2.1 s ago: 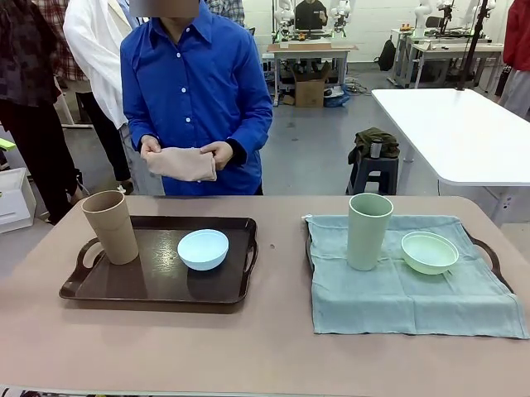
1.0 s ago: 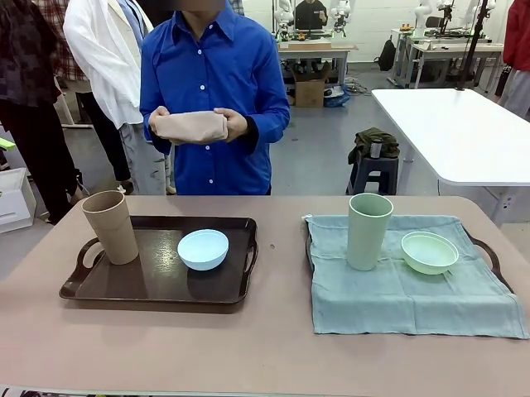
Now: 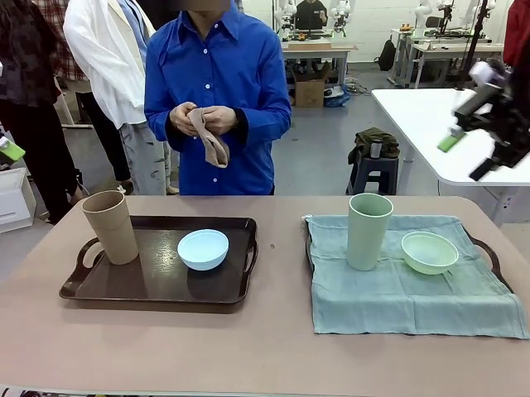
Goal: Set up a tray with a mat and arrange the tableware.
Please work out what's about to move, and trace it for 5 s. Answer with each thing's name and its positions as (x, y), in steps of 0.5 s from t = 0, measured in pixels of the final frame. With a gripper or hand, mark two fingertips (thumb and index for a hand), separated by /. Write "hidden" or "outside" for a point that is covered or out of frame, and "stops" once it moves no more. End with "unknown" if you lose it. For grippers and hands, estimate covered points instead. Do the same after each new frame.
beige cloth mat: (210, 139) (209, 141) (208, 143) (207, 146) (202, 155) (204, 155) (202, 153) (201, 152) (204, 151) (214, 153) (224, 155)
hand on the left: (195, 108)/(196, 123) (195, 112)/(197, 125) (195, 116)/(198, 127) (195, 120)/(200, 128) (174, 126)/(176, 133) (159, 123)/(159, 130) (158, 110)/(158, 118) (172, 96)/(173, 105) (186, 99)/(186, 107) (192, 106)/(190, 114) (197, 113)/(195, 122)
hand on the right: (201, 110)/(205, 118) (202, 114)/(206, 121) (203, 117)/(207, 124) (205, 121)/(209, 127) (236, 129)/(234, 136) (256, 137)/(254, 146) (263, 143)/(260, 153) (257, 153)/(253, 164) (250, 150)/(247, 161) (243, 141)/(242, 153) (237, 132)/(236, 145)
robot's left gripper: (22, 158)/(18, 163) (37, 168)/(29, 161) (40, 172)/(33, 167) (51, 173)/(55, 160) (29, 180)/(62, 161) (66, 191)/(94, 173) (68, 192)/(94, 175) (67, 194)/(93, 177) (54, 209)/(80, 189) (61, 216)/(85, 196) (62, 218)/(88, 199)
robot's right gripper: (474, 180)/(443, 153) (389, 163)/(350, 144) (367, 171)/(326, 156) (349, 181)/(309, 168) (304, 197)/(265, 190) (258, 222)/(219, 221) (250, 224)/(211, 223) (250, 227)/(211, 226) (243, 228)/(204, 229) (244, 235)/(207, 241) (241, 231)/(204, 235)

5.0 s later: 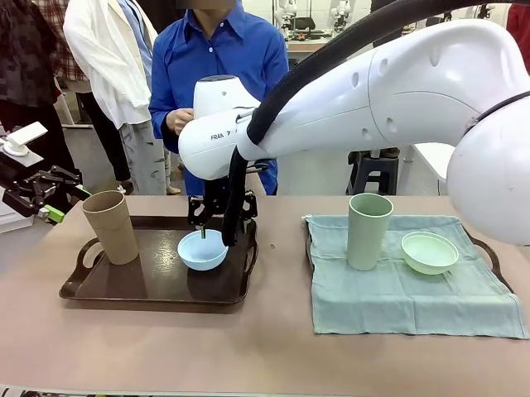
brown cup: (112, 227) (112, 227) (112, 227) (113, 228) (114, 228) (116, 228) (118, 227) (118, 227) (118, 227) (91, 181) (52, 143)
light blue bowl: (203, 249) (203, 249) (203, 249) (203, 249) (203, 249) (203, 249) (201, 248) (196, 246) (199, 246) (181, 215) (176, 194)
beige cloth mat: (224, 155) (228, 153) (205, 151) (204, 147) (204, 150) (206, 151) (209, 150) (212, 150) (210, 149) (217, 137) (218, 155)
hand on the left: (197, 113)/(195, 122) (199, 108)/(197, 118) (190, 107)/(187, 116) (193, 110)/(190, 118) (195, 115)/(190, 122) (196, 117)/(191, 124) (197, 117)/(192, 125) (197, 117)/(194, 125) (198, 111)/(197, 119) (205, 108)/(205, 117) (195, 120)/(194, 128)
hand on the right: (237, 132)/(236, 145) (214, 112)/(215, 122) (199, 112)/(202, 120) (191, 103)/(190, 120) (195, 115)/(192, 126) (200, 119)/(198, 128) (205, 118)/(204, 127) (207, 117)/(206, 127) (210, 113)/(209, 122) (228, 112)/(226, 122) (237, 132)/(238, 143)
robot's left gripper: (62, 218)/(88, 199) (65, 222)/(89, 202) (78, 229)/(99, 210) (88, 234)/(108, 215) (98, 239)/(117, 220) (107, 241)/(123, 225) (108, 241)/(124, 225) (118, 236)/(122, 233) (113, 238)/(122, 229) (85, 202)/(104, 183) (47, 168)/(70, 144)
robot's right gripper: (241, 231)/(204, 235) (245, 231)/(209, 232) (243, 234)/(208, 232) (243, 241)/(207, 240) (243, 246)/(207, 245) (237, 250)/(207, 250) (228, 251)/(212, 251) (222, 244)/(219, 244) (225, 246)/(223, 246) (210, 216)/(208, 215) (208, 192)/(206, 192)

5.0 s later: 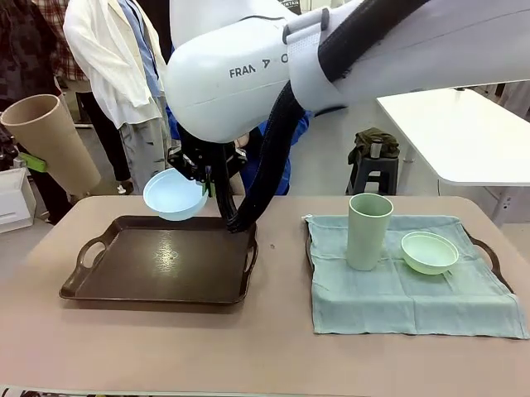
brown cup: (52, 143) (52, 146) (52, 146) (52, 146) (52, 146) (52, 146) (52, 146) (54, 148) (57, 151) (66, 163) (97, 207)
light blue bowl: (176, 194) (177, 193) (176, 193) (176, 192) (176, 192) (176, 192) (176, 192) (176, 194) (177, 196) (182, 205) (199, 233)
beige cloth mat: (218, 155) (207, 158) (188, 166) (167, 219) (155, 258) (154, 275) stops
hand on the left: (195, 120)/(194, 128) (142, 112)/(139, 121) (102, 115)/(95, 119) (67, 210)/(61, 217) (38, 263)/(29, 269) (62, 248)/(51, 253) (107, 214)/(96, 216) (134, 202)/(125, 203) (153, 198)/(147, 200) (168, 195)/(164, 198) (164, 195)/(159, 200)
hand on the right: (237, 132)/(238, 143) (267, 122)/(267, 132) (267, 127)/(265, 137) (257, 211)/(260, 221) (241, 263)/(249, 273) (245, 253)/(255, 264) (254, 218)/(259, 225) (259, 204)/(262, 209) (264, 199)/(267, 204) (267, 195)/(271, 200) (266, 195)/(270, 200)
robot's left gripper: (47, 168)/(70, 144) (47, 169)/(70, 145) (47, 169)/(70, 145) (47, 169)/(70, 145) (47, 169)/(70, 145) (47, 169)/(70, 145) (47, 169)/(70, 145) (47, 169)/(70, 145) (47, 169)/(70, 145) (57, 182)/(81, 159) (87, 226)/(110, 207)
robot's right gripper: (208, 192)/(206, 192) (209, 191)/(207, 191) (208, 191)/(206, 191) (208, 191)/(206, 191) (208, 191)/(206, 191) (208, 191)/(206, 191) (208, 191)/(206, 191) (208, 191)/(206, 191) (208, 191)/(206, 191) (210, 204)/(208, 204) (226, 236)/(225, 236)

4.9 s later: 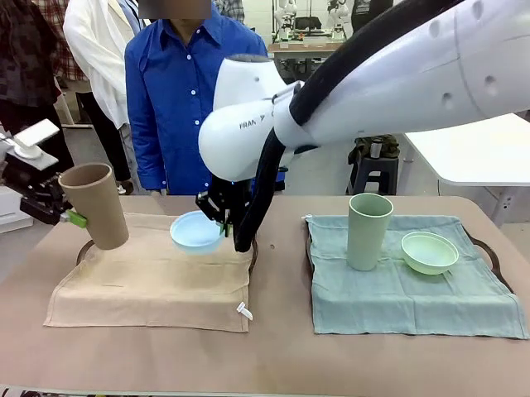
brown cup: (95, 205) (105, 214) (109, 218) (113, 222) (120, 227) (124, 232) stops
light blue bowl: (197, 232) (205, 238) (204, 240) (203, 242) (206, 247) stops
hand on the left: (164, 195)/(159, 199) (166, 195)/(161, 200) (175, 195)/(170, 200) stops
hand on the right: (266, 195)/(270, 200) (267, 195)/(271, 200) (274, 195)/(279, 200) stops
robot's left gripper: (83, 221)/(107, 201) (94, 230)/(116, 212) (95, 232)/(117, 214) (104, 239)/(125, 219) (111, 243)/(131, 223) (113, 248)/(134, 228) (103, 248)/(126, 226) (76, 245)/(95, 225) (49, 219)/(48, 203) (66, 189)/(51, 173) (79, 159)/(55, 144)
robot's right gripper: (223, 232)/(221, 231) (230, 239)/(228, 239) (229, 240)/(228, 239) (228, 242)/(226, 242) (230, 247)/(228, 247) (244, 246)/(215, 245) (241, 243)/(217, 242) (253, 219)/(212, 218) (272, 197)/(227, 195) (293, 174)/(241, 173) (308, 170)/(254, 171)

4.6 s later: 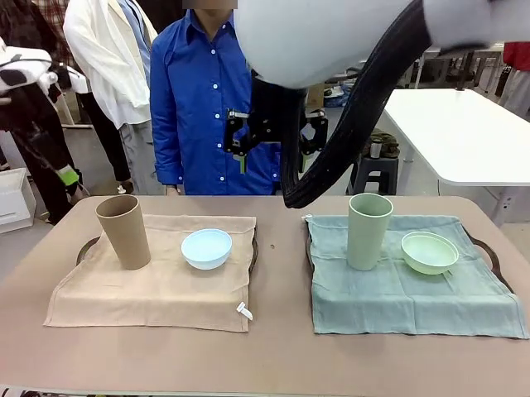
robot's left gripper: (70, 181)/(52, 165) (78, 162)/(54, 147) (76, 167)/(53, 152) (76, 167)/(53, 152) (78, 168)/(54, 155) (102, 168)/(77, 173) (70, 132)/(55, 158) (66, 131)/(52, 158) (44, 115)/(41, 158) (4, 131)/(4, 180) (20, 140)/(16, 184)
robot's right gripper: (297, 170)/(244, 170) (308, 170)/(254, 171) (306, 168)/(251, 169) (306, 168)/(251, 169) (320, 163)/(267, 163) (410, 135)/(360, 118) (491, 171)/(453, 136) (503, 184)/(465, 151) (527, 204)/(501, 162) outside outside

